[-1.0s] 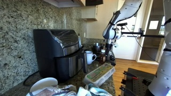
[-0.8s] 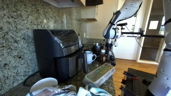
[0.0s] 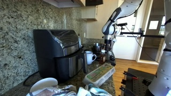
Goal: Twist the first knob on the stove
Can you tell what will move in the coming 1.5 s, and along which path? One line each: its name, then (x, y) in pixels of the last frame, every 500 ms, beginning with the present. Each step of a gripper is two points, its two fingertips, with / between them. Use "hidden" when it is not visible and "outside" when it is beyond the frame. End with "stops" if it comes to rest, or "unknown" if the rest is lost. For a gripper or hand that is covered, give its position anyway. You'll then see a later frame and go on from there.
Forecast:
gripper: (107, 52)/(106, 53) (107, 49)/(106, 51) (107, 47)/(107, 48) (108, 49)/(108, 49)

